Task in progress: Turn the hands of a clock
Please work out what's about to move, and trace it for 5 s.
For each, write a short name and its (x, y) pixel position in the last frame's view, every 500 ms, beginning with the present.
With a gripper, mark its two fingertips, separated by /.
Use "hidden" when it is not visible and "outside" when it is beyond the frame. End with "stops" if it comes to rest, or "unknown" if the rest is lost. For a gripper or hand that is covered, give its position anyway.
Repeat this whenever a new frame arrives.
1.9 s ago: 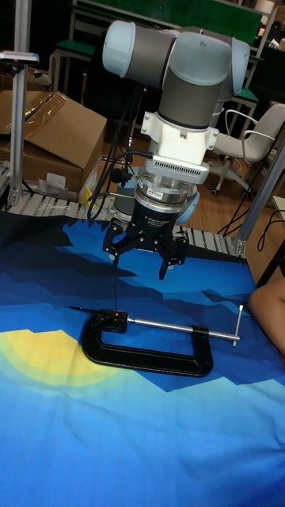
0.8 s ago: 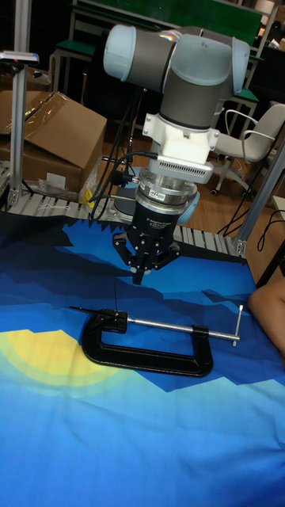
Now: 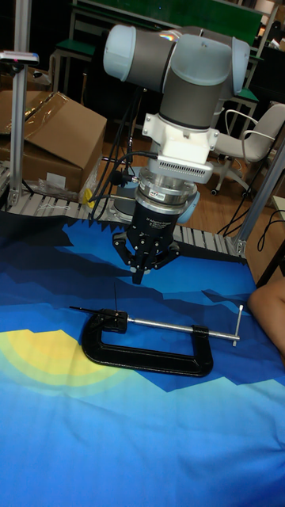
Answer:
black two-finger gripper: (135, 283)/(138, 284) (134, 283)/(138, 284) (133, 281)/(136, 282) (129, 284)/(132, 285) (119, 309)/(123, 310) (114, 320)/(118, 321) (111, 326)/(114, 327) (107, 327)/(110, 328) (98, 325)/(102, 326) (90, 323)/(93, 323) (81, 320)/(85, 320)

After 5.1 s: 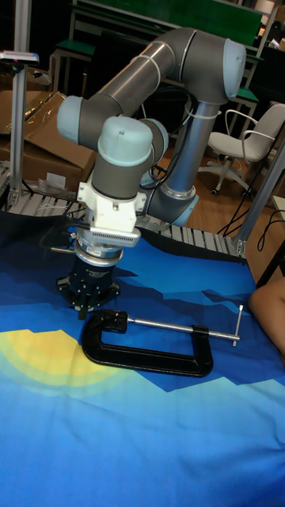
black clock hand: (94, 311) (94, 311) (94, 311) (94, 311) (94, 311) (94, 311) (94, 311) (94, 311) (95, 310) (98, 307) (102, 305)
black two-finger gripper: (80, 319)/(83, 320) (77, 331)/(80, 331) (74, 331)/(78, 332) (74, 328)/(78, 328) (73, 326)/(76, 326) (71, 321)/(74, 321) (69, 313)/(72, 313) (72, 315)/(75, 315) (75, 316)/(78, 316) (77, 310)/(81, 310) (82, 305)/(85, 306)

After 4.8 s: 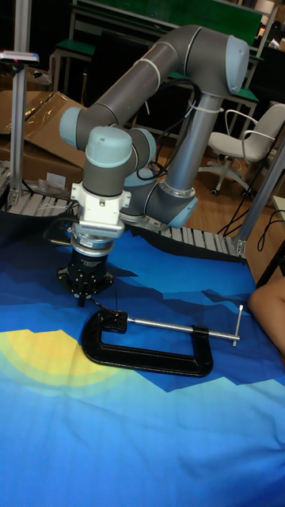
black clock hand: (100, 305) (104, 304) (109, 302) (113, 302) (116, 301) (119, 301) stops
black two-finger gripper: (79, 307)/(82, 307) (87, 304)/(90, 304) (94, 301)/(97, 301) (101, 300)/(104, 300) (108, 299)/(111, 299) (113, 298)/(116, 298) (105, 295)/(108, 295) (101, 288)/(104, 289) (98, 279)/(102, 280) (101, 270)/(104, 270) (107, 256)/(110, 257)

